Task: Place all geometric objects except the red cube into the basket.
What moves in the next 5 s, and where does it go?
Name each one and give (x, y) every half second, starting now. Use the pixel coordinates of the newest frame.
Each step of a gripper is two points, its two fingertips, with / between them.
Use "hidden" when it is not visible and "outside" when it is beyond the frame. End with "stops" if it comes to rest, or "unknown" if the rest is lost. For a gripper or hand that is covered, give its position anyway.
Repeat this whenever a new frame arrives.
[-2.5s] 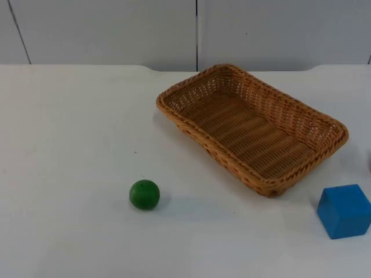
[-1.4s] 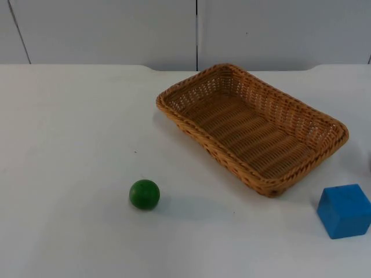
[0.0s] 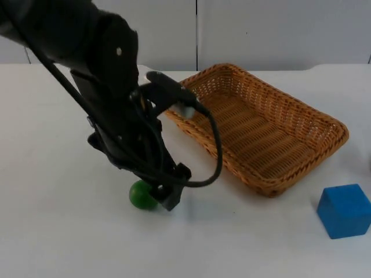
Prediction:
green ball: (144, 195) (144, 195) (142, 197) (151, 138) (183, 78) (203, 101) (209, 118) (207, 124) stops
left gripper: (123, 169)/(169, 210) (124, 181)/(165, 223) (130, 193)/(153, 218) (139, 137)/(163, 156) (168, 77)/(197, 92) (190, 101)/(216, 114) (194, 110)/(232, 128) (182, 85)/(233, 105) (154, 88)/(211, 110) (92, 109)/(150, 129) (15, 133)/(47, 151)

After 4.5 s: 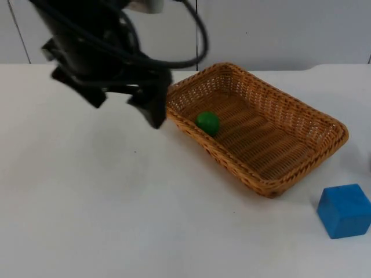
blue cube: (345, 211) (345, 211) (345, 211) (345, 211) (345, 211) (345, 211) (345, 211) hidden hidden (362, 120) (303, 124)
left gripper: (97, 108)/(157, 128) (20, 132)/(53, 150) outside outside outside outside outside outside outside outside outside
right gripper: outside outside outside outside outside (333, 209)/(370, 198) (309, 228)/(370, 215) outside outside outside (260, 134)/(293, 120)

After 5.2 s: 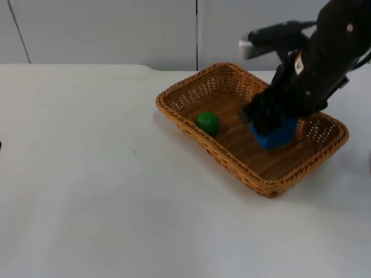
blue cube: (275, 126) (271, 137) stops
right gripper: (260, 134)/(293, 120) (251, 145)/(303, 126) outside outside outside outside outside outside outside outside outside

